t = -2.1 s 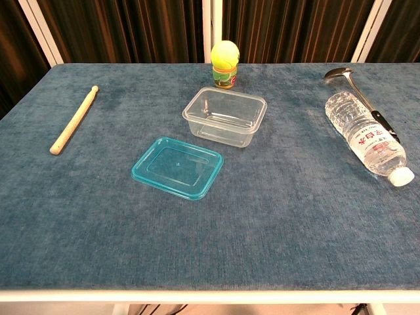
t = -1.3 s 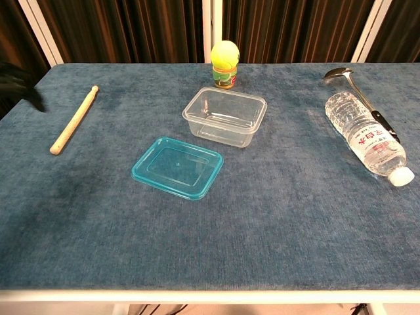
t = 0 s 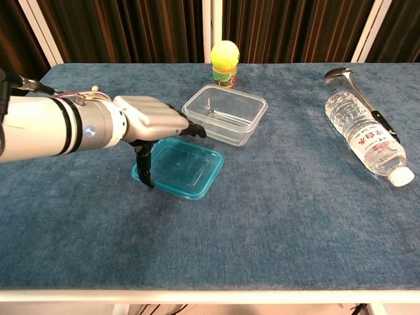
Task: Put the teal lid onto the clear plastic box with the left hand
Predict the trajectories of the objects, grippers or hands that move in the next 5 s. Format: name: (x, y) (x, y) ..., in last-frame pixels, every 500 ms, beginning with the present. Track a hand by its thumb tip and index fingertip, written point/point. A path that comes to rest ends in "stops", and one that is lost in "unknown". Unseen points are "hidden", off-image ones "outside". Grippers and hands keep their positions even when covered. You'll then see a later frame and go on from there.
teal plastic lid: (177, 167) (176, 168) (185, 130) (207, 107) (233, 103) (230, 104) stops
left robot hand: (152, 186)/(205, 136) (152, 190)/(201, 144) (158, 151)/(210, 106) (181, 123)/(232, 87) (209, 115)/(258, 89) (206, 116)/(255, 91) (203, 116)/(250, 90) (205, 118)/(251, 91) (207, 119)/(252, 90) (209, 120)/(254, 86) (209, 116)/(252, 79)

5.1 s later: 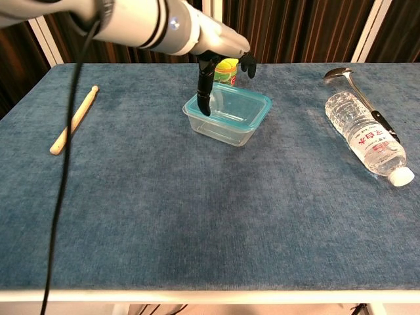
teal plastic lid: (228, 107) (228, 107) (231, 107) (234, 106) (236, 108) (231, 108) (225, 108) stops
left robot hand: (209, 115)/(251, 77) (201, 138)/(244, 99) (205, 142)/(247, 103) (209, 143)/(249, 104) (212, 144)/(253, 105) (207, 143)/(247, 104) (201, 142)/(241, 103) (201, 138)/(241, 98) (187, 131)/(227, 88) (169, 153)/(211, 109) (176, 149)/(216, 103)

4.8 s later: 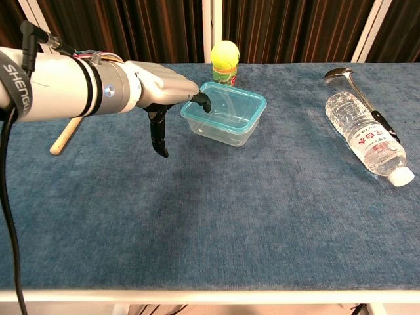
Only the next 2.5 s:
left robot hand: (167, 157)/(207, 112) (189, 138)/(230, 91) (190, 140)/(224, 98) (191, 143)/(224, 100) (167, 124)/(199, 75) (132, 94)/(161, 36)

